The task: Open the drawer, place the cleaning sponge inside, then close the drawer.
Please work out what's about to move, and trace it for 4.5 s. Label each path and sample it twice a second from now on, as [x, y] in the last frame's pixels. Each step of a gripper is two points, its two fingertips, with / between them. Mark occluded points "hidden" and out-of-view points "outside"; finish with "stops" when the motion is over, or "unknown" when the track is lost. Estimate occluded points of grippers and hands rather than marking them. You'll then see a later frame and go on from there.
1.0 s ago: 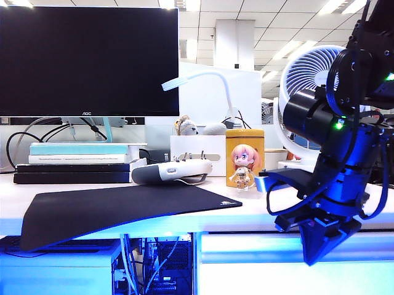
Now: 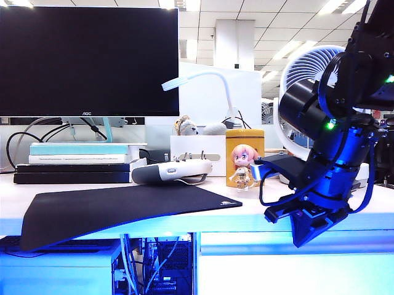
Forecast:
robot's left gripper: outside outside outside outside outside [124, 81]/[124, 81] outside outside outside outside
robot's right gripper: [298, 241]/[300, 241] [299, 187]/[301, 187] [305, 86]/[307, 86] outside outside outside outside outside outside outside

